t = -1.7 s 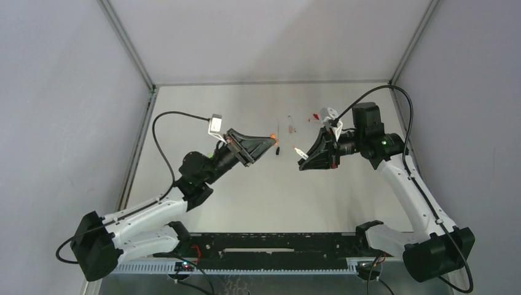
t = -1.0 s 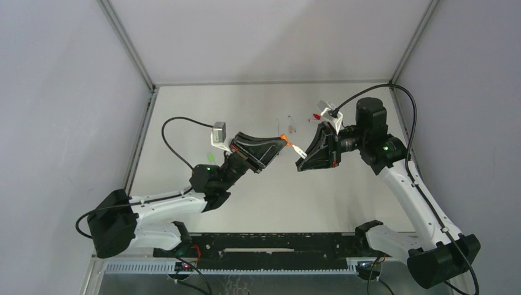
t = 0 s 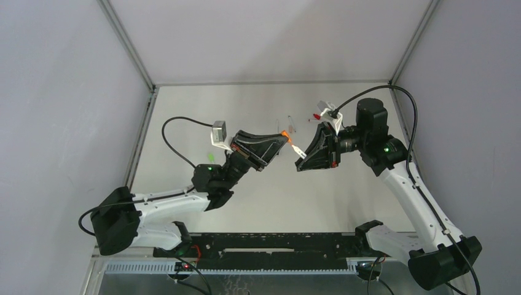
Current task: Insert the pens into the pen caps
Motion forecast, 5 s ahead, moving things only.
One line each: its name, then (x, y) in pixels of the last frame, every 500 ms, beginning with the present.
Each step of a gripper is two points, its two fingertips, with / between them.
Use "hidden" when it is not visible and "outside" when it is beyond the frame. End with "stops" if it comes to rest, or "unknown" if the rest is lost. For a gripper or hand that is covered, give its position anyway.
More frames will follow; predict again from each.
robot's left gripper: (285, 136)/(285, 137) (286, 136)/(286, 137) (284, 134)/(284, 135) (284, 134)/(284, 135) (288, 135)/(288, 136) (289, 134)/(289, 134) (292, 136)/(292, 138) (287, 138)/(288, 146) (275, 130)/(280, 138) (284, 130)/(295, 132) (291, 130)/(300, 131)
robot's right gripper: (297, 167)/(296, 165) (296, 166)/(296, 164) (296, 166)/(296, 164) (295, 162)/(295, 161) (294, 160)/(293, 158) (294, 159)/(293, 158) (295, 158)/(295, 157) (297, 157)/(297, 156) stops

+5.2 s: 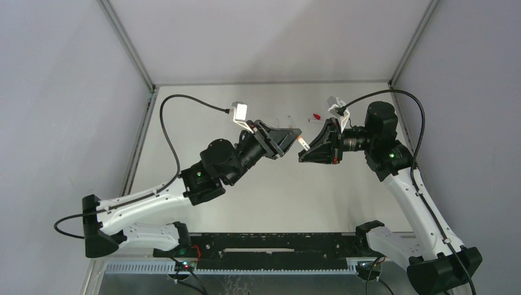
orange pen cap: (296, 135) (296, 135) (300, 138) (304, 143) (303, 143) (298, 141) stops
white pen with orange tip: (305, 146) (305, 146) (308, 148) (313, 155) (312, 155) (308, 152) stops
robot's left gripper: (293, 130)/(300, 130) (296, 130)/(299, 130) (302, 133)/(303, 135) (308, 143)/(308, 146) (307, 143)/(307, 146) (306, 143)/(307, 157) (282, 145)/(288, 164) (282, 124)/(289, 136) (297, 129)/(304, 136) (299, 131)/(305, 137) (301, 132)/(303, 134)
robot's right gripper: (300, 157)/(299, 155) (300, 157)/(300, 155) (302, 161)/(301, 159) (305, 170)/(304, 168) (305, 169)/(304, 167) (302, 165)/(301, 163) stops

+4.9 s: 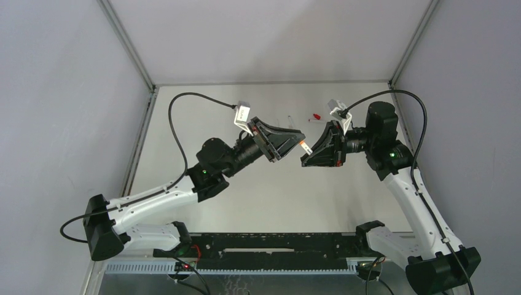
orange pen cap: (299, 139) (299, 137) (302, 134) (301, 134) (295, 137) (299, 129) (301, 135) (299, 142) (298, 145) (292, 141) (249, 148)
white pen with orange tip: (308, 149) (308, 148) (309, 144) (310, 147) (304, 147) (307, 140) (309, 146) (308, 151) (307, 154) (304, 153) (258, 161)
robot's left gripper: (300, 132)/(303, 134) (303, 133)/(304, 134) (306, 132)/(308, 133) (310, 139)/(311, 140) (303, 141)/(304, 142) (306, 188)/(310, 192) (282, 171)/(288, 186) (290, 151)/(297, 163) (300, 144)/(303, 149) (297, 144)/(297, 144) (252, 151)/(252, 151)
robot's right gripper: (302, 162)/(302, 160) (302, 159)/(302, 157) (304, 155)/(304, 154) (303, 158)/(303, 156) (301, 158)/(302, 157) (302, 145)/(303, 143) (304, 157)/(303, 155) (302, 164)/(301, 162) (301, 164)/(300, 162) (301, 171)/(299, 156) (306, 163)/(308, 147)

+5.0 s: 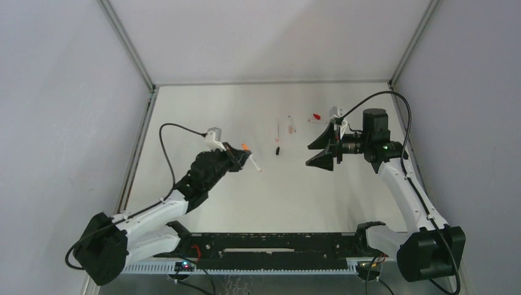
orange pen cap: (246, 148) hidden hidden hidden (203, 161) stops
white pen with orange tip: (254, 161) (217, 178) (211, 175) stops
robot's left gripper: (249, 152)/(249, 152) (212, 169)/(212, 169) (204, 165)/(204, 165) (200, 167)/(206, 163) (210, 148)/(218, 144) (194, 142)/(212, 141) (182, 149)/(203, 148) stops
robot's right gripper: (306, 162)/(308, 147) (306, 161)/(309, 147) (307, 161)/(309, 146) (310, 158)/(313, 144) (316, 153)/(321, 141) (295, 138)/(302, 128) (270, 129)/(278, 126) (272, 129)/(279, 128) (276, 133)/(281, 132) (279, 134)/(282, 133) (287, 141)/(288, 140)

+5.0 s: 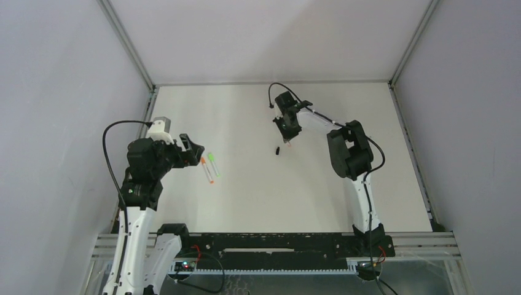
white pen with pink tip: (284, 134) (297, 139) (301, 137) (298, 143) (296, 146) (294, 143) (293, 140) (294, 140) (297, 141) (301, 140) (313, 135)
robot's left gripper: (183, 148)/(203, 147) (194, 144)/(212, 144) (245, 149)/(251, 153) (277, 143)/(284, 147) (292, 138)/(295, 139) (297, 140)/(297, 140) (292, 134)/(293, 134) (295, 137)/(295, 137) (295, 137)/(295, 137) (291, 135)/(293, 136) (271, 133)/(287, 133)
robot's right gripper: (286, 140)/(288, 139) (299, 146)/(301, 145) (304, 141)/(305, 141) (301, 148)/(301, 147) (299, 151)/(299, 150) (299, 150)/(299, 149) (297, 155)/(298, 147) (294, 150)/(294, 146) (292, 151)/(293, 147) (294, 149)/(294, 149) (311, 141)/(311, 141)

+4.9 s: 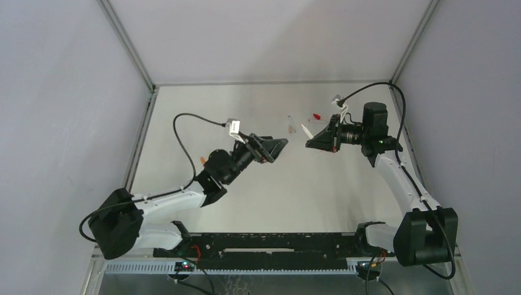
white pen with pink tip: (310, 136) (324, 130) (328, 126) stops
pale pink pen cap: (291, 130) hidden (291, 130) (291, 130) (291, 134) (291, 139) (290, 147) (282, 170) (271, 179) (264, 185) (264, 185)
robot's left gripper: (272, 137)/(285, 139) (280, 131)/(292, 129) (288, 127)/(293, 126) (286, 126)/(290, 125) (290, 129)/(292, 128) (293, 130)/(294, 129) (290, 147)/(292, 147) (281, 171)/(283, 171) (267, 184)/(270, 184) stops
robot's right gripper: (308, 143)/(308, 143) (321, 136)/(322, 136) (325, 134)/(325, 133) stops

